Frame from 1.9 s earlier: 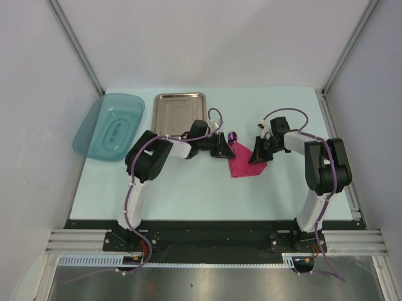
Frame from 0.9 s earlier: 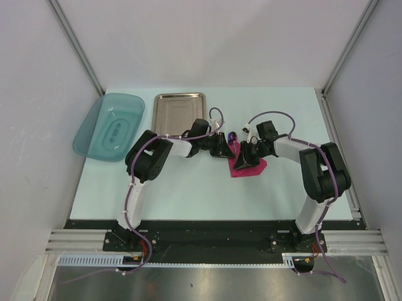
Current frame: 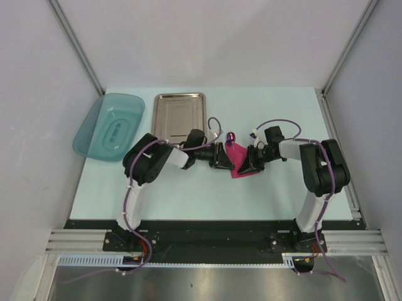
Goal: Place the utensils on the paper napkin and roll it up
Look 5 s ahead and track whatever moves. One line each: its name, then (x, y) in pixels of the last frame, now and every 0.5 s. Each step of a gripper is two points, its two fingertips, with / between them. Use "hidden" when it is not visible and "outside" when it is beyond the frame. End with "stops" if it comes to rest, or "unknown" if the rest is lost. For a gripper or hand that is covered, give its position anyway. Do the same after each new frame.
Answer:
robot's left gripper: (234, 168)/(235, 167) (234, 171)/(236, 171) (234, 172)/(235, 171) (234, 172)/(235, 171) (234, 172)/(236, 171) (230, 155)/(233, 154) (237, 152)/(239, 151) (236, 153)/(237, 153) (236, 153)/(237, 153) (236, 153)/(237, 153) (242, 153)/(243, 154)
robot's right gripper: (238, 172)/(239, 173) (239, 172)/(240, 173) (239, 154)/(244, 155) (244, 157)/(251, 157) (248, 162)/(250, 162) (251, 164)/(251, 164) (251, 164)/(251, 164) (249, 163)/(253, 163) (238, 159)/(241, 160) (243, 170)/(244, 171) (243, 170)/(244, 171)

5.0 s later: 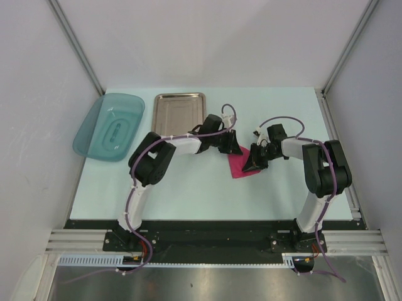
robot's right gripper: (243, 170)/(244, 171) (243, 170)/(244, 171) (241, 168)/(243, 168) (240, 162)/(241, 162) (240, 164)/(240, 164) (240, 164)/(240, 164) (240, 164)/(240, 164) (239, 164)/(239, 164) (240, 165)/(240, 165) (241, 165)/(241, 165) (243, 167)/(243, 167)

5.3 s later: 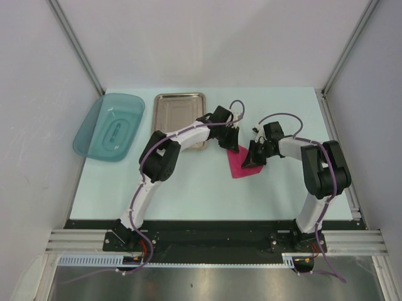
robot's left gripper: (237, 151)/(238, 151) (231, 140)/(232, 140) (235, 155)/(237, 155) (238, 165)/(238, 165) stops
robot's right gripper: (242, 167)/(242, 167) (242, 167)/(242, 167) (242, 167)/(242, 167) (242, 167)/(242, 167) (249, 158)/(259, 162) (252, 156)/(263, 162) (245, 161)/(249, 167) (246, 157)/(249, 164) (246, 165)/(250, 173) (247, 158)/(252, 165) (243, 164)/(245, 165)

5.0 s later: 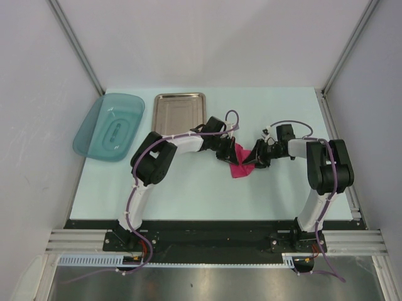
robot's right gripper: (243, 163)/(246, 165) (241, 166)/(241, 166) (240, 166)/(240, 166) (240, 166)/(240, 166) (240, 166)/(240, 166) (239, 166)/(241, 166) (244, 162)/(245, 163) (235, 163)/(235, 163) (234, 163)/(237, 165) (245, 158)/(245, 158) (233, 160)/(233, 160)

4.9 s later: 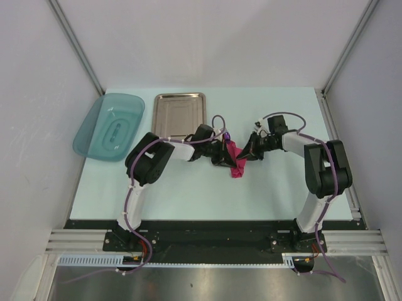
robot's left gripper: (236, 166)/(236, 166) (236, 166)/(236, 166) (236, 166)/(236, 166) (236, 166)/(236, 166) (237, 166)/(237, 166) (237, 159)/(237, 159) (234, 149)/(234, 149) (234, 151)/(234, 151) stops
robot's right gripper: (237, 159)/(237, 159) (232, 162)/(232, 162) (234, 162)/(234, 162) (234, 162)/(234, 162) (241, 161)/(241, 161) (241, 161)/(241, 161) (241, 161)/(241, 161) (241, 161)/(241, 161) (240, 155)/(240, 155) (231, 159)/(231, 159) (229, 165)/(229, 165)

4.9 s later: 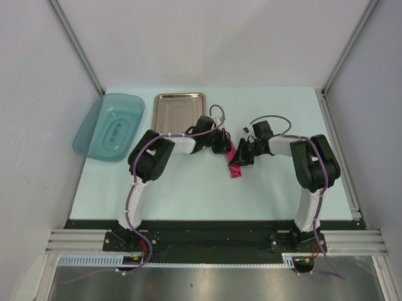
robot's left gripper: (236, 153)/(236, 153) (233, 151)/(233, 151) (226, 142)/(226, 141) (235, 146)/(235, 146) (232, 156)/(232, 156) (232, 156)/(232, 156) (232, 156)/(232, 156) (230, 154)/(231, 154) (234, 149)/(238, 149) (229, 166)/(230, 166) (225, 165)/(226, 164)
robot's right gripper: (229, 165)/(229, 165) (229, 165)/(229, 165) (228, 164)/(230, 165) (229, 165)/(230, 166) (227, 163)/(230, 166) (233, 154)/(235, 155) (234, 164)/(234, 164) (232, 169)/(233, 169) stops

